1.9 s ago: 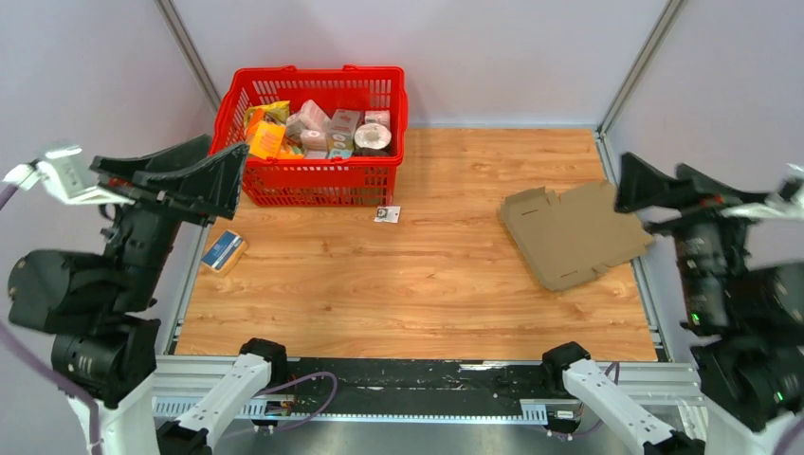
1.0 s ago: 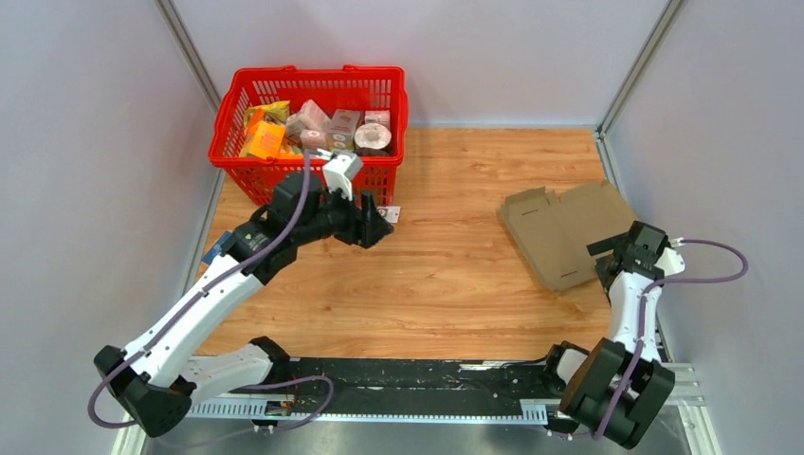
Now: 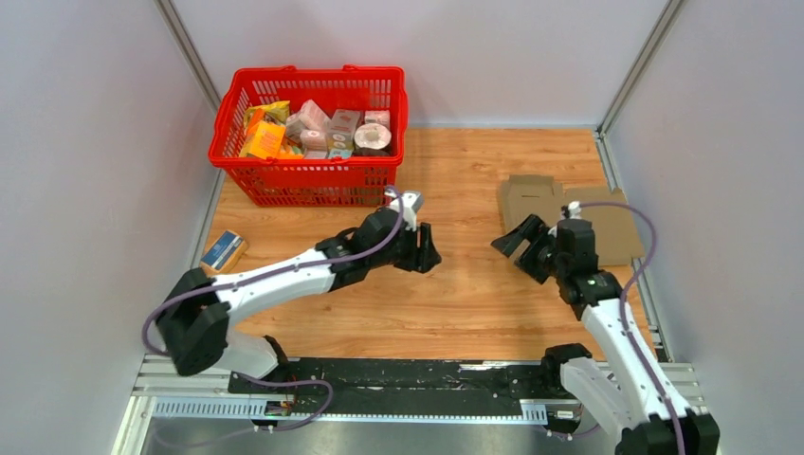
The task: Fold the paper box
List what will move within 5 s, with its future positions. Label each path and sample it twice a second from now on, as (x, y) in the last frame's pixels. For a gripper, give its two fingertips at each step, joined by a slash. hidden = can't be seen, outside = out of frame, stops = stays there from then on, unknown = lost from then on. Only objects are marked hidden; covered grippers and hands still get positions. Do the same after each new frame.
brown cardboard box: (568, 224) (565, 225) (562, 226) (515, 234) (443, 269) (411, 298) (406, 300) (403, 291) (400, 282) (401, 280) (406, 287)
robot's left gripper: (424, 254)/(441, 259) (491, 238)/(511, 236) (520, 240)/(522, 239) (460, 232)/(460, 232) (384, 264)/(384, 264) (371, 271)/(371, 271) (370, 266)/(371, 268) (306, 237)/(336, 252) (310, 234)/(328, 238) (340, 244)/(340, 244) (349, 255)/(349, 255)
robot's right gripper: (495, 242)/(516, 260) (571, 209)/(603, 225) (561, 218)/(596, 232) (496, 231)/(528, 236) (458, 222)/(488, 201) (414, 229)/(422, 200) (409, 243)/(410, 239) (414, 232)/(414, 232) (418, 232)/(418, 232) (411, 229)/(422, 213) (402, 241)/(412, 220)

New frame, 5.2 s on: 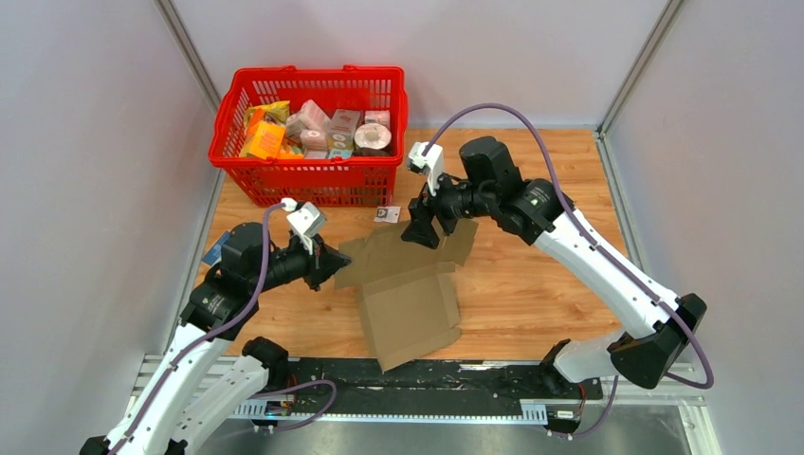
brown cardboard box: (407, 289) (411, 297) (404, 303) (400, 289) (398, 280) (398, 278) (398, 276) (400, 274) (402, 273) (405, 280) (415, 290)
robot's left gripper: (350, 258)/(350, 258) (353, 262)/(353, 262) (333, 247)/(340, 251) (359, 199)/(359, 199) (366, 198)/(366, 198) (380, 199)/(380, 199) (396, 214)/(396, 214) (320, 225)/(329, 226) (355, 236)/(355, 236) (363, 243)/(363, 243) (334, 249)/(339, 248)
robot's right gripper: (404, 235)/(416, 210) (394, 242)/(395, 231) (398, 240)/(398, 240) (399, 223)/(399, 223) (398, 221)/(398, 221) (400, 218)/(400, 218) (400, 216)/(400, 216) (421, 207)/(421, 207) (418, 210)/(418, 210) (414, 209)/(414, 209) (422, 218)/(422, 218)

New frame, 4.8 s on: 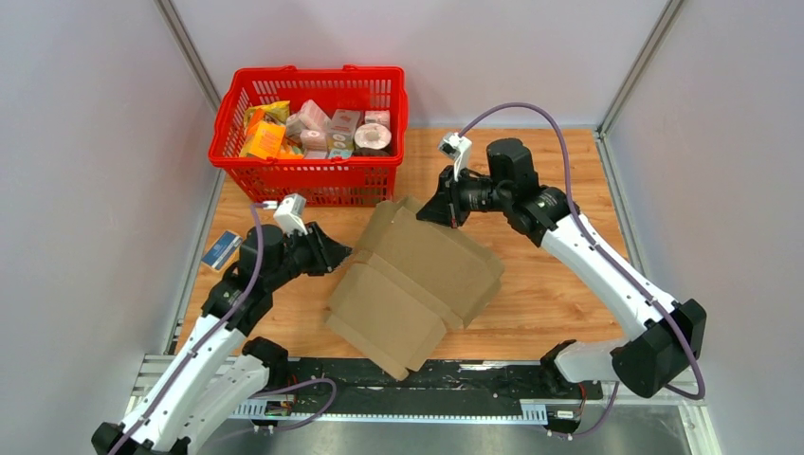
brown cardboard box: (413, 284) (418, 302) (418, 305) (417, 305) (411, 303) (410, 302) (408, 302) (413, 298) (423, 288) (433, 278) (436, 274)
robot's left gripper: (346, 249)/(351, 249) (362, 228)/(371, 230) (383, 225)/(391, 230) (384, 232)/(384, 232) (382, 231)/(382, 231) (380, 232)/(380, 232) (379, 231)/(379, 231) (381, 230)/(381, 230) (380, 230)/(380, 230) (355, 234)/(366, 238) (360, 256)/(371, 259)
robot's right gripper: (419, 213)/(419, 213) (407, 234)/(407, 234) (404, 237)/(404, 237) (402, 240)/(405, 235) (420, 212)/(453, 221) (427, 223)/(436, 251) (425, 222)/(429, 242) (423, 229)/(425, 243) (421, 235)/(421, 236) stops

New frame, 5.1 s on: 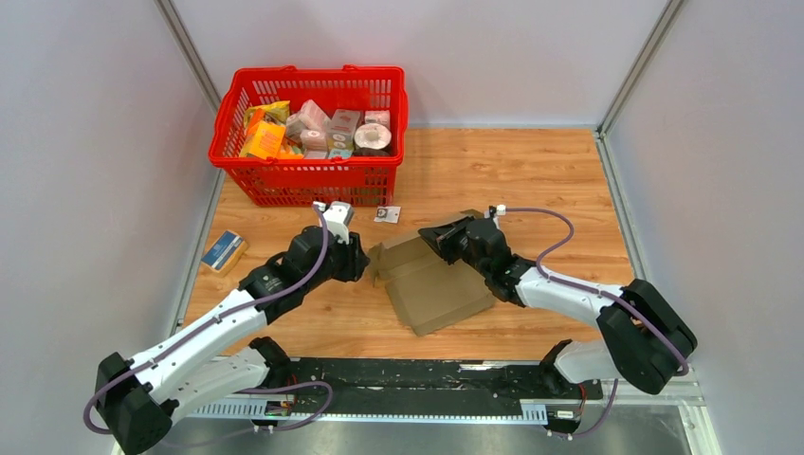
robot's left gripper: (357, 256)/(368, 259) (358, 271)/(366, 273) (353, 264)/(368, 271) (380, 256)/(390, 263) (371, 260)/(385, 269) (355, 269)/(368, 276) (380, 261)/(388, 267) (389, 258)/(392, 261) (388, 253)/(393, 255) (388, 241)/(388, 241) (385, 246)/(390, 247)

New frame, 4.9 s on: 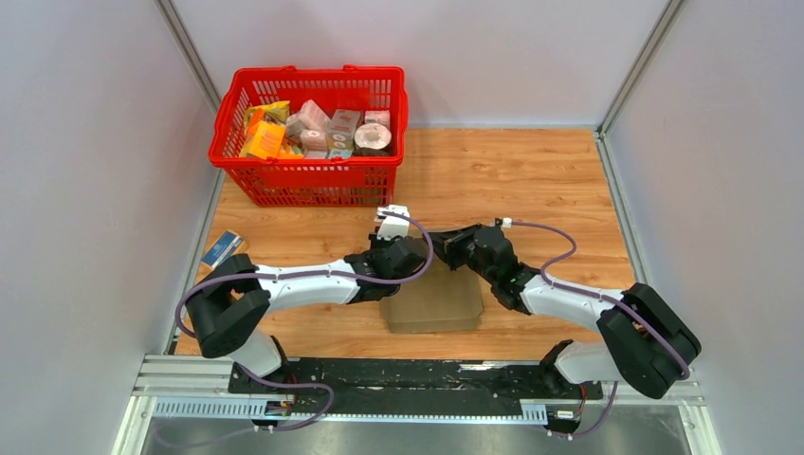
robot's right gripper: (425, 234)/(425, 234) (427, 236)/(427, 236) (438, 248)/(465, 257) (465, 242)/(490, 241) (468, 236)/(484, 239) (460, 237)/(475, 241) (462, 236)/(480, 240) (463, 239)/(464, 240) (475, 270)/(478, 270) (485, 267)/(485, 267) (485, 263)/(485, 263)

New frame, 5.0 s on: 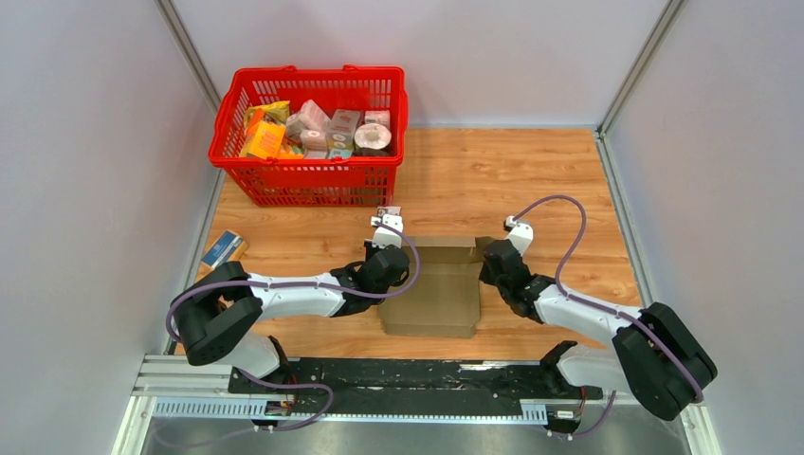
robot's right gripper: (486, 263)/(486, 263) (469, 265)/(469, 265) (466, 267)/(468, 267) (478, 285)/(479, 285) (482, 286)/(490, 289) (485, 266)/(486, 266) (479, 268)/(480, 268) (456, 277)/(466, 279) (510, 268)/(516, 270) (473, 263)/(474, 263) (474, 270)/(488, 270)

